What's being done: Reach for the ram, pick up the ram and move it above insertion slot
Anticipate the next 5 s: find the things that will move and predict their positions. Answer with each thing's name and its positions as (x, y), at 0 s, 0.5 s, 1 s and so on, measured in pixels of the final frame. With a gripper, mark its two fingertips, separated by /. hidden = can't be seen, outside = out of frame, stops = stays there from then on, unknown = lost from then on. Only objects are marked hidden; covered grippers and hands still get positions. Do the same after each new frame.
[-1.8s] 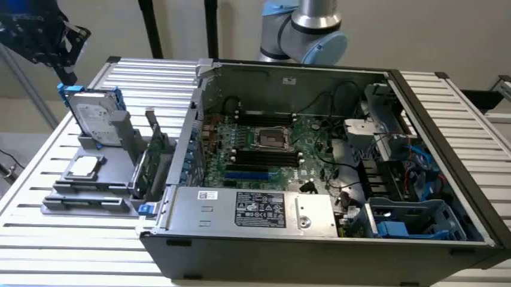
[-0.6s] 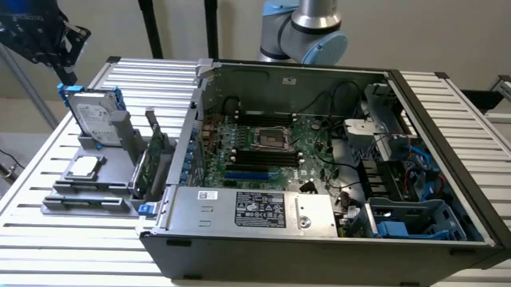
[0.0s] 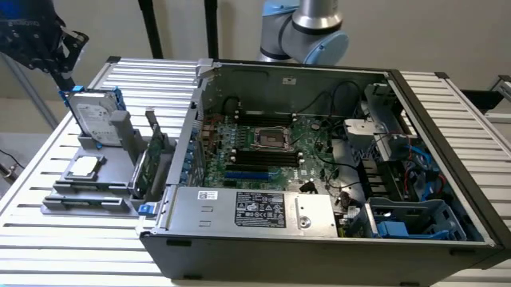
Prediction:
gripper: (70, 86)/(69, 86) (65, 95)/(65, 95) (60, 104)/(59, 104) (55, 115)/(54, 115) (49, 127)/(48, 127) (49, 129)/(48, 129) stops

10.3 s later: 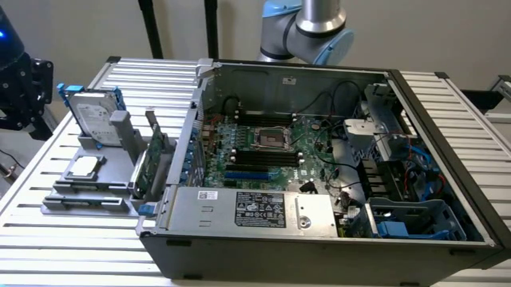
gripper: (46, 137)/(45, 137) (50, 132)/(41, 142) (56, 132)/(41, 148) (59, 136)/(44, 153) (61, 140)/(47, 157) (64, 144)/(50, 161) (66, 148)/(53, 165) (69, 152)/(56, 168) (71, 156)/(58, 172) (73, 160)/(61, 176) (74, 165)/(62, 181)

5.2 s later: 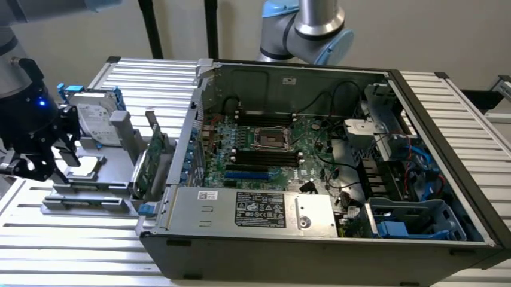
gripper: (74, 167)/(63, 183) (76, 170)/(65, 186) (78, 173)/(68, 190) (80, 176)/(70, 193) (81, 179)/(72, 196) (83, 182)/(74, 199) (85, 185)/(76, 201) (86, 188)/(78, 204) (87, 190)/(80, 206) stops

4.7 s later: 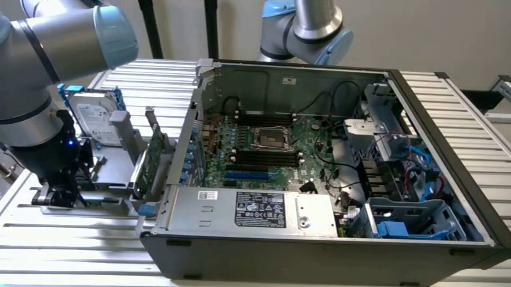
gripper: (88, 191)/(81, 207) (89, 192)/(82, 208) (90, 193)/(83, 209) (90, 193)/(84, 209) (91, 194)/(84, 210) (91, 195)/(85, 210) (90, 200)/(87, 205) (89, 202)/(88, 203) (89, 201)/(88, 203) (88, 200)/(87, 202) (86, 198)/(85, 200)

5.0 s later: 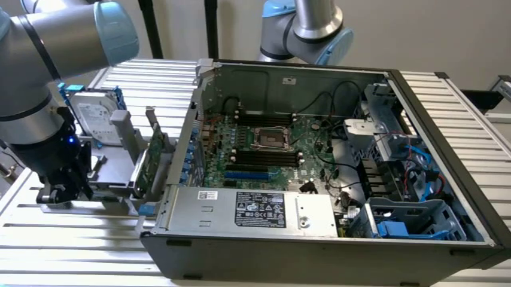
green RAM stick: (80, 196) (77, 190) (73, 185) (70, 179) (70, 171) (70, 162) (71, 152) (71, 142) (84, 136) (96, 130) (109, 123)
gripper: (86, 198)/(85, 200) (84, 194)/(83, 196) (79, 188)/(78, 190) (76, 180)/(75, 182) (76, 172)/(75, 174) (77, 163)/(77, 165) (79, 154)/(78, 155) (82, 143)/(82, 145) (92, 133)/(91, 135) (105, 126)/(105, 128) (122, 122)/(121, 124)

